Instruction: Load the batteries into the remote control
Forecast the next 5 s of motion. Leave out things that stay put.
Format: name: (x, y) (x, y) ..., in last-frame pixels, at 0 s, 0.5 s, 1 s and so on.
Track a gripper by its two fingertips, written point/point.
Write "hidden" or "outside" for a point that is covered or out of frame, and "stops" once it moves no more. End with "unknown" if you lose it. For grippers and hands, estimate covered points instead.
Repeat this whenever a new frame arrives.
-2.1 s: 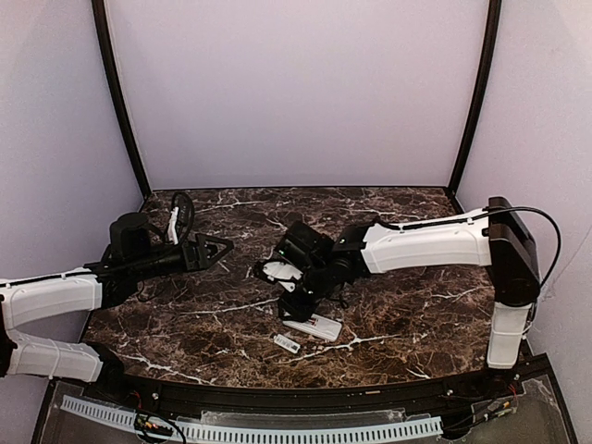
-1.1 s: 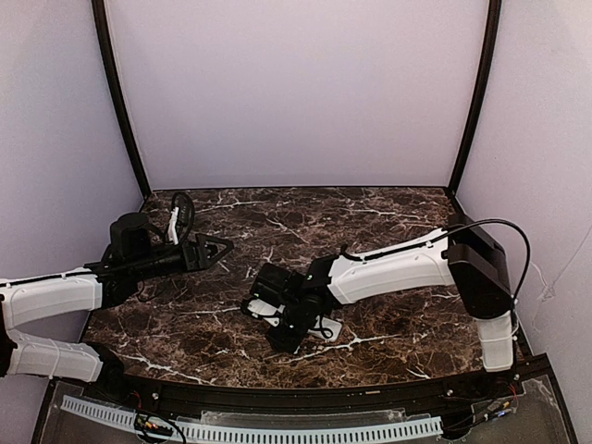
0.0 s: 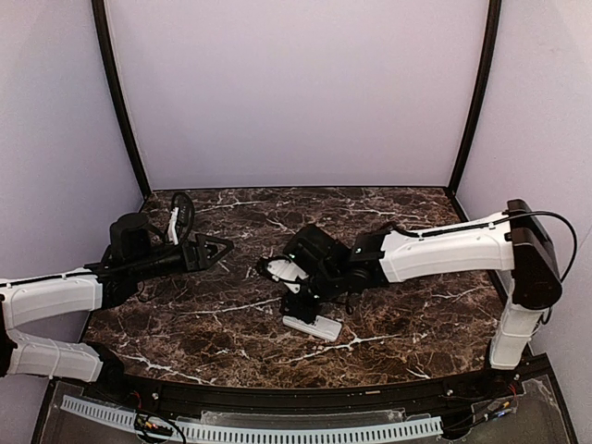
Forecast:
right gripper: (291, 315)/(310, 323) (298, 313)/(319, 323) (299, 316)/(321, 326) (298, 318)/(324, 329) (298, 318)/(325, 329) (298, 318)/(325, 329) (298, 318)/(326, 329) (298, 319)/(327, 330) (300, 323)/(329, 332) (298, 319)/(326, 327) (299, 316)/(323, 324)

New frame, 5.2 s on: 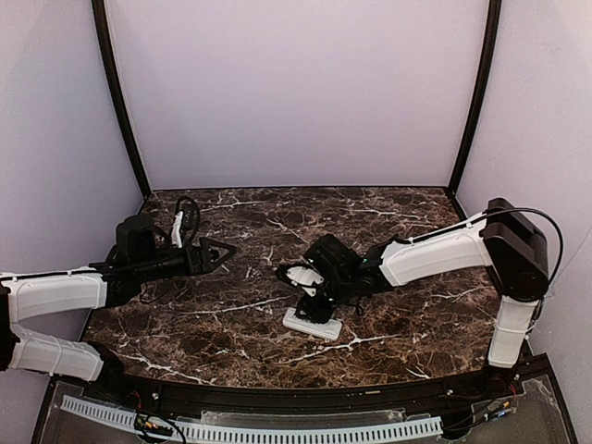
left gripper: (237, 251)/(237, 248) (251, 258)/(251, 255) (275, 306)/(276, 302) (288, 318)/(290, 314) (292, 317)/(295, 312) (294, 316)/(297, 312) (293, 316)/(295, 312) (295, 319)/(298, 315) (298, 323)/(301, 318) (300, 328)/(303, 321) (301, 337)/(302, 319)
right gripper: (299, 315)/(322, 323) (300, 316)/(325, 324) (308, 320)/(333, 327) (308, 320)/(333, 328) (308, 320)/(333, 328) (308, 320)/(333, 328) (308, 320)/(333, 328) (320, 306)/(346, 305) (335, 290)/(362, 277) (347, 278)/(374, 256) (352, 278)/(376, 257)

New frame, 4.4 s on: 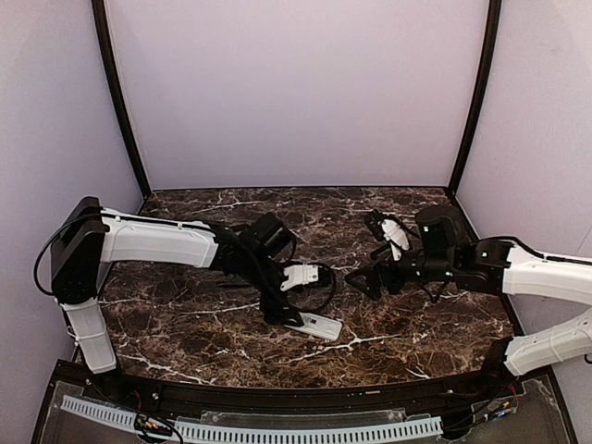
white remote control: (313, 325) (313, 326) (313, 327) (315, 324) (326, 254) (327, 243) (326, 248) (325, 256) (333, 293) (334, 297) (333, 287)
white battery cover: (302, 319) (302, 323) (302, 325) (303, 323) (315, 259) (318, 251) hidden hidden hidden hidden hidden
left gripper: (300, 326)/(303, 321) (300, 334)/(302, 320) (300, 339)/(300, 320) (303, 336)/(302, 318) (316, 274)/(309, 253) (323, 266)/(315, 240) (310, 253)/(306, 236) (292, 235)/(293, 229) (270, 241)/(271, 235) (268, 244)/(269, 240) (266, 244)/(267, 241)
right gripper: (346, 277)/(374, 256) (351, 278)/(375, 257) (351, 276)/(373, 256) (352, 272)/(372, 253) (349, 259)/(356, 232) (327, 256)/(339, 223) (319, 251)/(329, 229) (312, 251)/(329, 235) (318, 289)/(338, 282) (317, 292)/(339, 282) (316, 284)/(335, 276)

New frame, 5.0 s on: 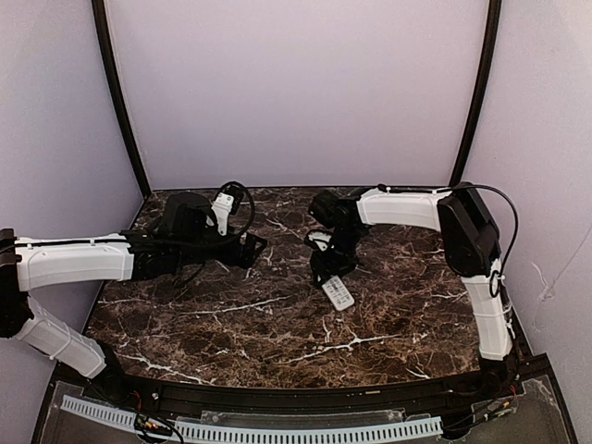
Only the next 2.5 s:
white remote control: (333, 287) (332, 283) (331, 279) (328, 280) (322, 282) (322, 282)
left gripper: (266, 244)/(267, 241) (265, 245)/(266, 241) (265, 245)/(266, 242) (268, 246)/(269, 242) (268, 240)/(268, 235) (262, 230)/(262, 226)
right gripper: (316, 284)/(335, 276) (337, 275)/(345, 262) (354, 272)/(352, 254) (346, 286)/(343, 269) (343, 273)/(341, 260) (353, 241)/(352, 236)

